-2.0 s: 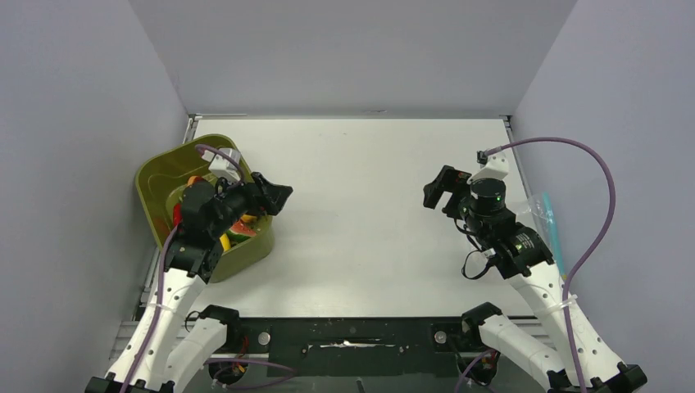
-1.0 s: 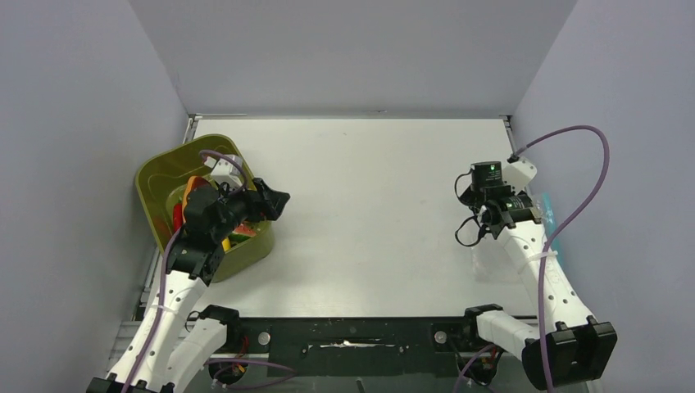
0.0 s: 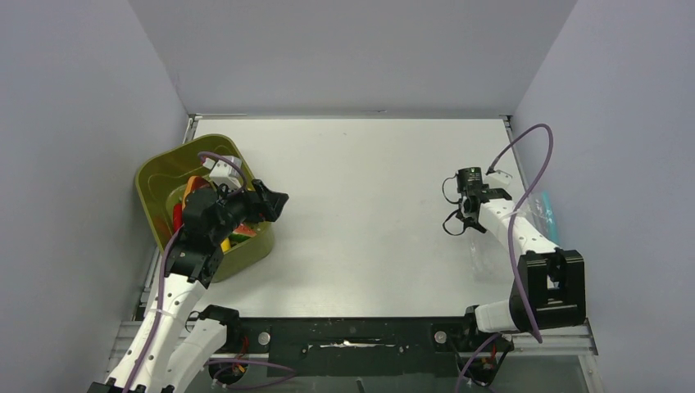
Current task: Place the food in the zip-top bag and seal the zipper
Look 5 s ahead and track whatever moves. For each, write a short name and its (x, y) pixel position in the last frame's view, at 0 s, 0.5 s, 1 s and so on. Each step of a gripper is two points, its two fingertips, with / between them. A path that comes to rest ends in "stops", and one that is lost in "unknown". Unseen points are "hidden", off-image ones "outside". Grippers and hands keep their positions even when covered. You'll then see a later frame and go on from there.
clear zip-top bag with blue zipper: (514, 237) (490, 222) (467, 208) (429, 198) (397, 195) (378, 195) (372, 197) (375, 201) (373, 197) (370, 192) (350, 174)
robot's left gripper: (263, 193)/(285, 194) (263, 192)/(285, 194) (264, 194)/(286, 195) (278, 199)/(295, 202) (303, 202)/(317, 209) (336, 194)/(355, 208) (343, 195)/(362, 209) (338, 188)/(360, 200) (341, 184)/(363, 197) (349, 193)/(349, 193) (336, 189)/(336, 189)
robot's right gripper: (473, 221)/(481, 226) (478, 226)/(478, 226) (450, 209)/(450, 209) (415, 192)/(415, 192) (392, 183)/(392, 183) (376, 168)/(376, 168) (374, 168)/(374, 168) (377, 166)/(377, 166) (375, 169)/(375, 169) (368, 172)/(369, 172) (393, 169)/(405, 169)

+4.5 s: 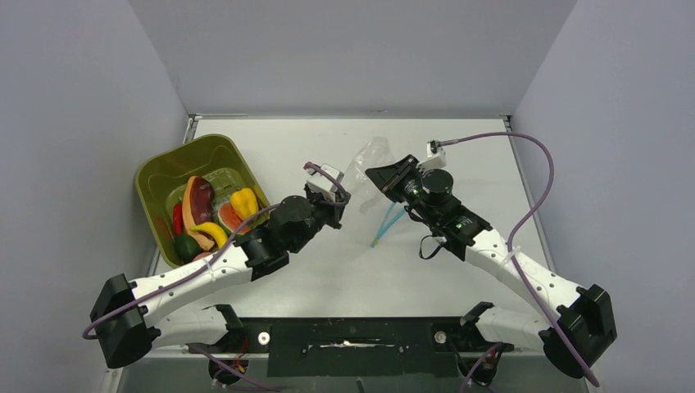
clear zip-top bag with blue zipper: (370, 192) (349, 173) (328, 155) (336, 158) (345, 162) (343, 162) (340, 162) (337, 161) (338, 162) (351, 169) (376, 181)
robot's left gripper: (349, 193)/(349, 193) (334, 188)/(334, 188) (305, 156)/(305, 156) (306, 153)/(306, 153) (306, 154)/(306, 154) (304, 154)/(304, 154) (304, 154)/(304, 154) (304, 154)/(304, 154) (306, 155)/(306, 155) (304, 158)/(304, 158) (291, 175)/(305, 173)
robot's right gripper: (368, 171)/(369, 172) (394, 170)/(407, 170) (410, 183)/(419, 182) (394, 179)/(398, 179) (374, 178)/(372, 179) (389, 177)/(386, 178) (401, 175)/(397, 176) (394, 177)/(391, 178) (379, 173)/(375, 174) (372, 175)/(372, 175) (412, 165)/(412, 165)

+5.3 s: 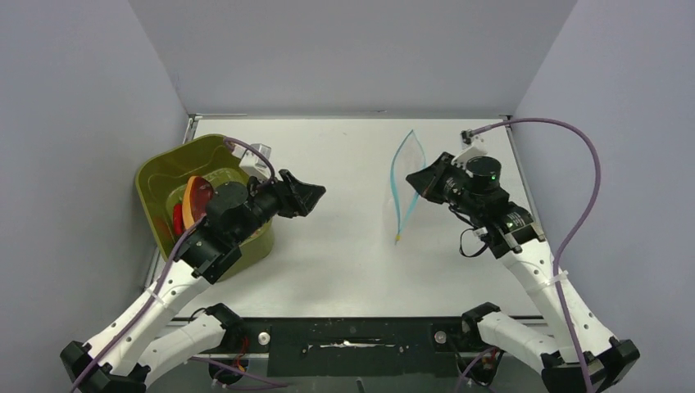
clear zip-top bag with blue zipper: (404, 192) (359, 218) (350, 214) (344, 209) (344, 204) (336, 209) (346, 201) (354, 201) (389, 205) (391, 218) (380, 221)
robot's left gripper: (308, 185)/(323, 187) (330, 191)/(344, 194) (339, 192)/(352, 194) (342, 197)/(342, 197) (324, 188)/(324, 188) (332, 193)/(332, 193) (314, 189)/(314, 189) (317, 198)/(327, 197) (283, 176)/(304, 175) (230, 188)/(250, 178) (211, 206)/(228, 191)
robot's right gripper: (409, 178)/(409, 178) (369, 208)/(369, 208) (356, 202)/(356, 202) (363, 204)/(363, 204) (375, 189)/(378, 189) (364, 202)/(368, 202) (381, 187)/(381, 187) (377, 193)/(377, 193) (411, 183)/(411, 183) (381, 200)/(381, 200) (368, 201)/(368, 201)

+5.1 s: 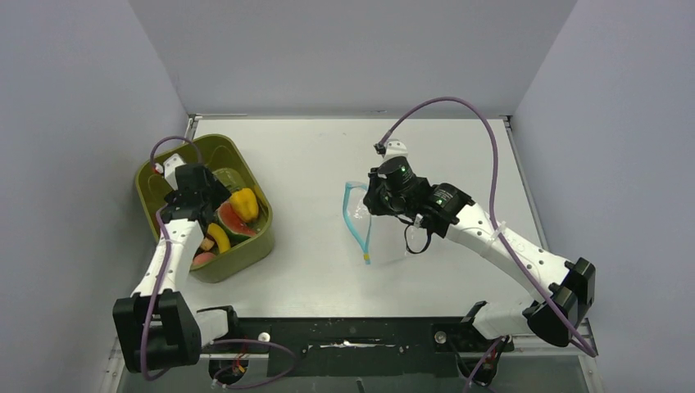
clear zip-top bag with blue zipper: (378, 220) (372, 215) (369, 211) (369, 211) (368, 212) (363, 214) (358, 213) (349, 213) (334, 212) (319, 212) (299, 208)
dark red toy steak with orange rim: hidden (198, 204) (198, 204) (199, 203) (206, 194) (207, 184) (203, 174) (208, 161) (232, 154) (256, 148) (267, 151)
robot's left gripper: (201, 207)/(219, 192) (190, 189)/(212, 182) (193, 196)/(214, 193) (202, 190)/(203, 190) (208, 177)/(209, 177) (202, 161)/(203, 161) (196, 156)/(197, 156) (198, 139)/(199, 138) (234, 129)/(235, 129) (248, 134)/(248, 134) (249, 135)/(250, 135)
robot's right gripper: (367, 201)/(367, 201) (369, 197)/(369, 197) (368, 194)/(368, 194) (367, 195)/(367, 195) (367, 197)/(367, 197) (362, 197)/(362, 197) (358, 195)/(358, 195) (351, 196)/(351, 196) (340, 191)/(340, 191) (320, 188)/(320, 188) (309, 182)/(309, 182)

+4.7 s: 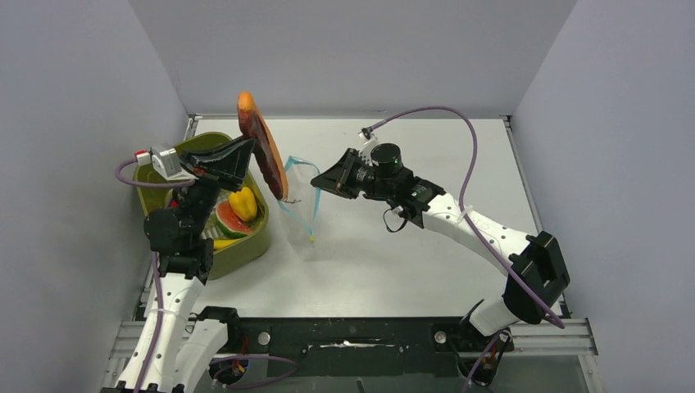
clear zip-top bag with blue zipper: (302, 208) (296, 208) (298, 208) (308, 207) (310, 202) (314, 198) (305, 200) (310, 190) (314, 189) stops
dark red toy steak with orange rim: (262, 147) (271, 154) (278, 161) (278, 164) (275, 164) (275, 168) (274, 174) (293, 181) (306, 189) (317, 199) (317, 198)
robot's left gripper: (250, 136)/(250, 136) (254, 136)/(254, 137) (265, 153)/(265, 154) (272, 162)/(272, 162) (252, 160)/(252, 161) (258, 166)/(258, 166) (254, 166)/(254, 166) (274, 172)/(275, 173) (266, 160)/(277, 163) (264, 171)/(279, 169) (287, 179)/(289, 178)
robot's right gripper: (313, 183)/(313, 183) (307, 181)/(307, 181) (303, 176)/(303, 176) (300, 169)/(300, 169) (299, 164)/(299, 164) (295, 160)/(295, 160) (301, 162)/(301, 162) (299, 150)/(299, 150) (312, 147)/(312, 147) (323, 151)/(323, 151) (323, 156)/(323, 156)

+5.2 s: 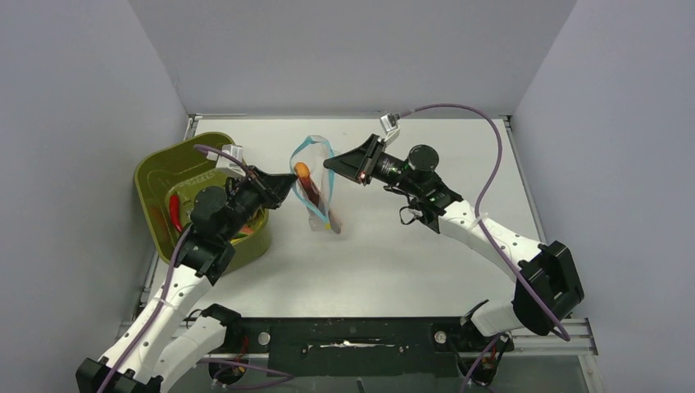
clear zip-top bag with blue zipper: (315, 186) (328, 189) (341, 193) (342, 200) (344, 204) stops
dark red toy steak with orange rim: (316, 196) (333, 196) (351, 195) (353, 202) (356, 207) stops
yellow toy bell pepper: (243, 203) (243, 203) (243, 203) (243, 203) (243, 203) (243, 203) (243, 203) (242, 202) (238, 202) (229, 199) (221, 194)
robot's left gripper: (295, 174)/(295, 174) (310, 173)/(310, 173) (318, 177)/(318, 177) (295, 173)/(308, 174) (249, 168)/(272, 164) (204, 184)/(222, 172) (219, 200)/(234, 188) (229, 204)/(239, 194) (229, 198)/(234, 193) (218, 195)/(224, 191) (207, 190)/(213, 184)
robot's right gripper: (326, 163)/(326, 163) (348, 164)/(348, 164) (351, 162)/(351, 162) (350, 171)/(350, 171) (356, 175)/(356, 175) stops

